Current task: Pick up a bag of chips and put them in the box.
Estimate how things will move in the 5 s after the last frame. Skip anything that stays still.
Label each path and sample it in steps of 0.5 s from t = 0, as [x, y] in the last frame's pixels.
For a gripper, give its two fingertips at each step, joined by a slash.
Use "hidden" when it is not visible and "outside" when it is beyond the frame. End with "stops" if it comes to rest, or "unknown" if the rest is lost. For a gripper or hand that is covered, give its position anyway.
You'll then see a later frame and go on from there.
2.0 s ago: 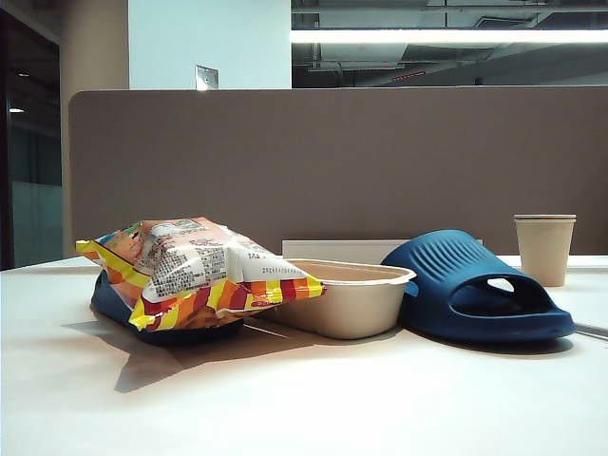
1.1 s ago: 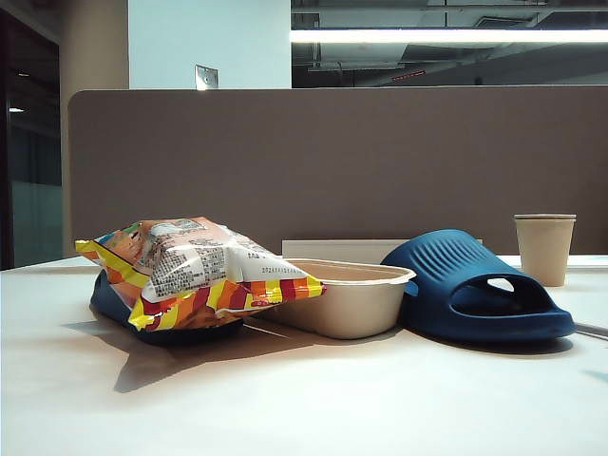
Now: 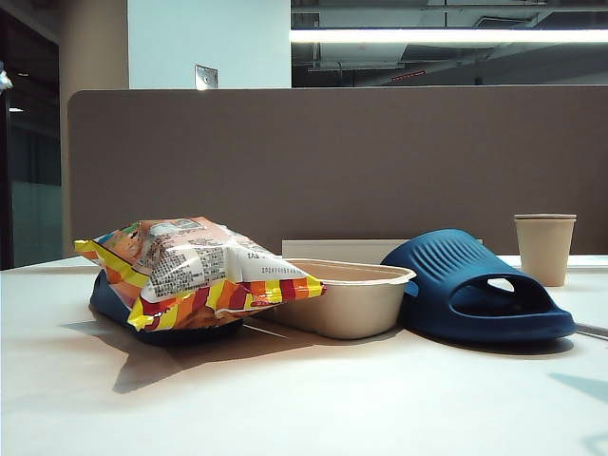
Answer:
yellow and red striped chip bag: [195, 272] [195, 272] [195, 272] [195, 272] [195, 272] [196, 272] [199, 273] [204, 272] [210, 271] stops
robot's left gripper: outside [56, 105]/[57, 104] [88, 217]/[105, 198] [80, 250]/[126, 212] [71, 273]/[117, 211] [99, 266]/[138, 201] [132, 294]/[174, 233] [144, 282]/[166, 250] [151, 273]/[167, 247] [156, 265]/[167, 246] [151, 208]/[159, 189]
robot's right gripper: outside [494, 15]/[494, 15] [347, 106]/[347, 106] [335, 109]/[335, 109] [335, 109]/[335, 109] [325, 96]/[325, 96] [320, 89]/[320, 89] [320, 89]/[320, 89] [332, 98]/[332, 98] [341, 104]/[341, 104] [366, 115]/[366, 115]

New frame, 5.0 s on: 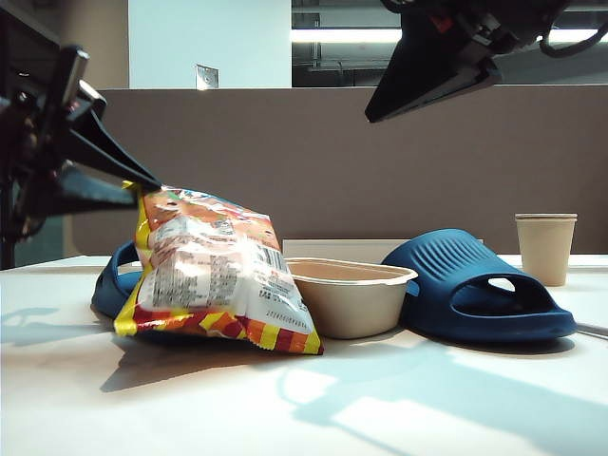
yellow and red striped chip bag: [214, 269] [212, 278] [215, 280] [215, 276] [217, 269] [227, 247] [245, 200] [276, 164] [346, 171] [378, 184] [380, 212]
robot's left gripper: [150, 203]/[158, 185] [137, 224]/[158, 181] [137, 269]/[166, 221] [154, 265]/[175, 229] [165, 262]/[170, 254] [168, 262]/[169, 260] [184, 221]/[184, 220] [215, 147]/[215, 145] [281, 154]/[281, 153] [319, 178]/[319, 176] [323, 208]/[323, 206]
robot's right gripper: [366, 115]/[366, 115] [370, 116]/[370, 116] [370, 116]/[370, 116] [369, 116]/[369, 116] [369, 116]/[369, 116] [369, 116]/[369, 116] [371, 119]/[371, 119] [397, 120]/[397, 120] [410, 50]/[410, 50] [416, 66]/[416, 66] [416, 66]/[416, 66]

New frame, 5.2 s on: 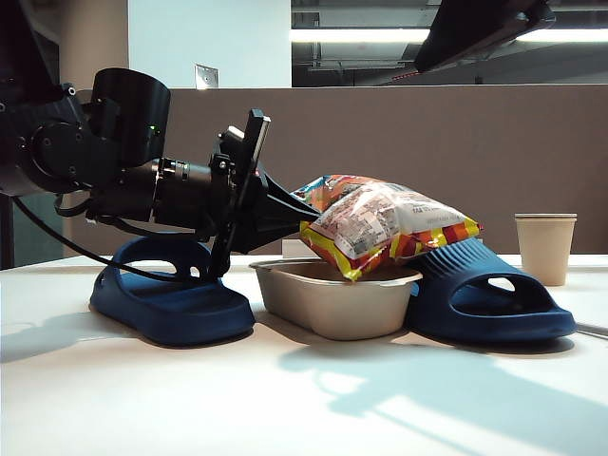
yellow and red striped chip bag: [380, 222] [374, 215] [352, 227] [350, 240] [346, 243] [342, 244] stops
robot's left gripper: [321, 219]/[322, 218] [320, 198]/[320, 197] [292, 225]/[293, 224] [285, 242]/[286, 240] [280, 250]/[291, 229] [256, 244]/[274, 208] [135, 132]/[159, 86] outside outside outside outside
robot's right gripper: [416, 66]/[416, 66] [416, 66]/[416, 66] [416, 65]/[416, 65] [416, 65]/[416, 65] [416, 66]/[416, 66] [418, 70]/[418, 70] [418, 71]/[418, 71] [414, 76]/[414, 76] [425, 45]/[425, 45] [443, 25]/[443, 25] [428, 18]/[428, 18]

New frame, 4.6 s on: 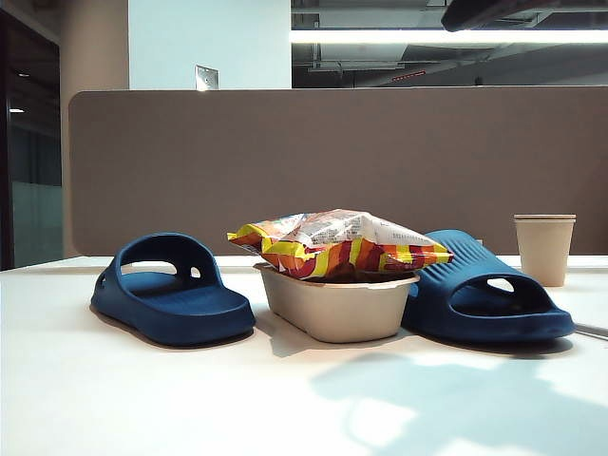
robot's right gripper: [443, 26]/[443, 26] [424, 17]/[424, 17] [416, 70]/[416, 70] [413, 102]/[413, 102] [408, 105]/[408, 105] [405, 122]/[405, 122] [406, 132]/[406, 132] [406, 132]/[406, 132] [407, 132]/[407, 132] [514, 110]/[514, 110] outside

